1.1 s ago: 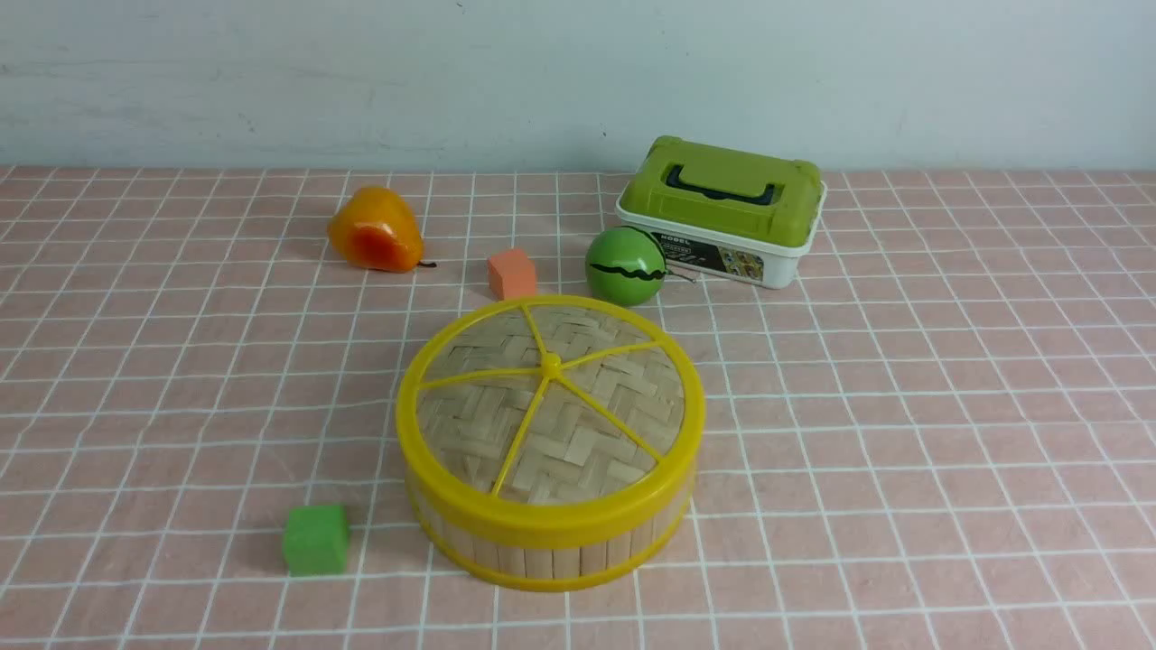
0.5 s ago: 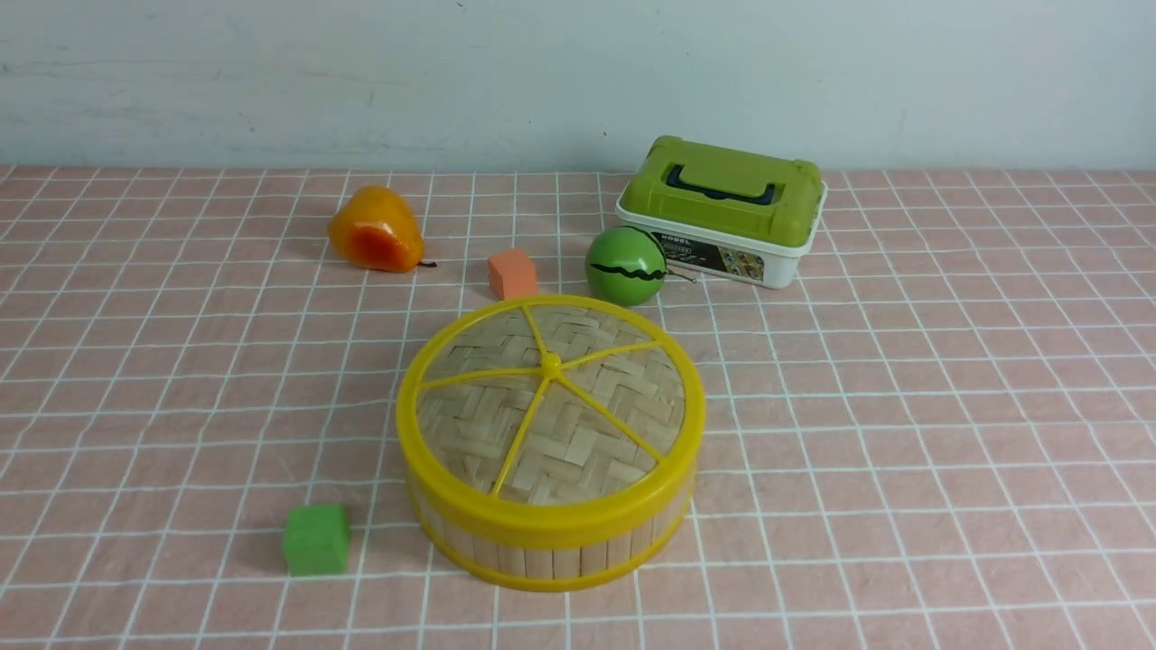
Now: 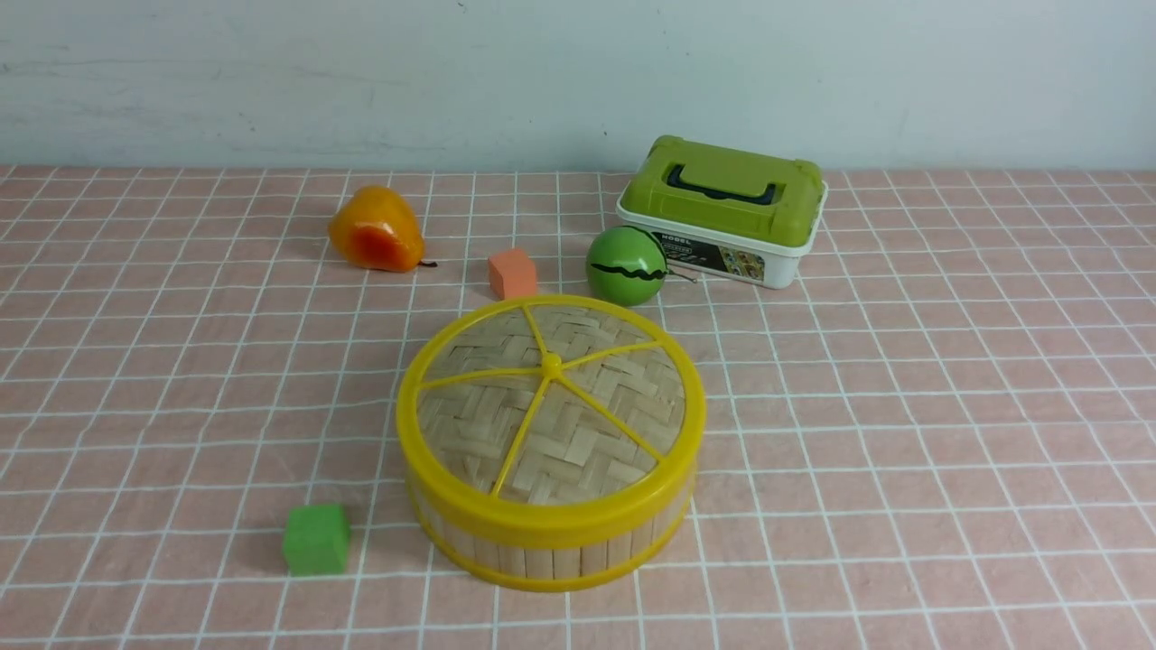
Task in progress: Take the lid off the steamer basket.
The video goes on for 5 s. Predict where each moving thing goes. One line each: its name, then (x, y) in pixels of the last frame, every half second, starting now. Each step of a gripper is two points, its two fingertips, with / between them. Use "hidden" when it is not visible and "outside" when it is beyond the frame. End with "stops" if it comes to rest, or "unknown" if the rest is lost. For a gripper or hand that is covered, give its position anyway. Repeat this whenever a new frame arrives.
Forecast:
yellow-rimmed woven bamboo lid: (551, 413) (551, 413) (551, 413) (551, 413) (551, 413) (551, 413) (561, 375) (585, 279) (668, 294) (792, 385) (890, 457)
robot's right gripper: outside outside outside outside (992, 348)/(995, 346) (657, 318)/(685, 300) (531, 364)/(582, 333) (548, 336)/(559, 328) (847, 282)/(860, 271) (924, 377)/(937, 374) (885, 375)/(938, 367)

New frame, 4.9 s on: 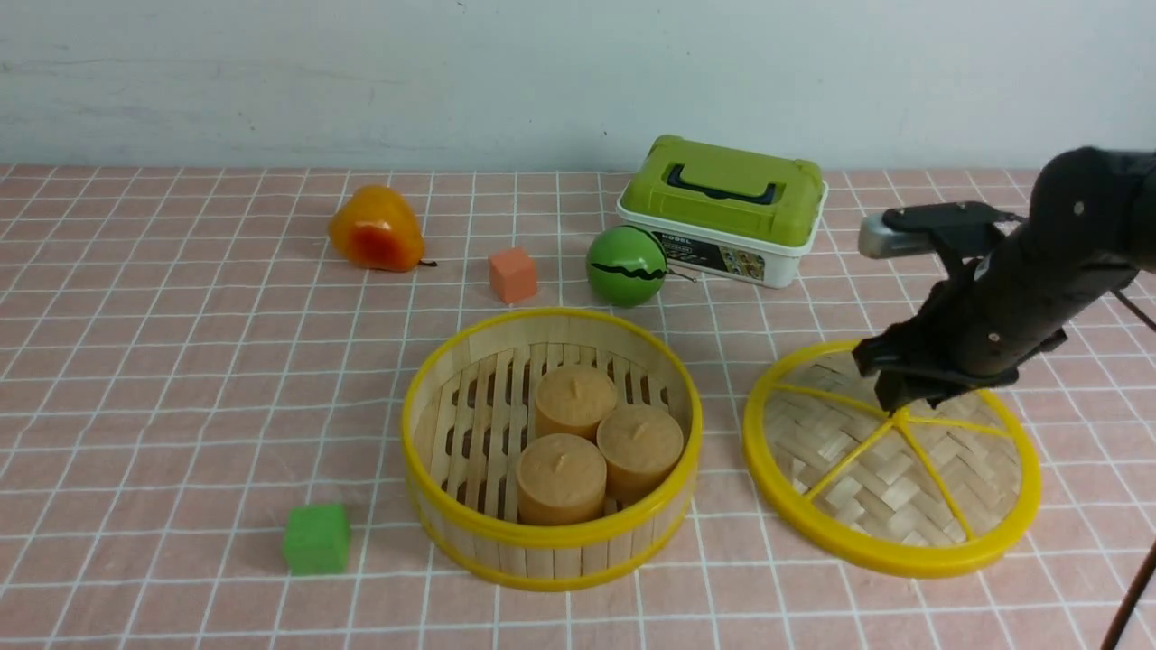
robot's right gripper: (885, 395)/(922, 390) (1068, 185)/outside outside outside outside outside outside outside stops

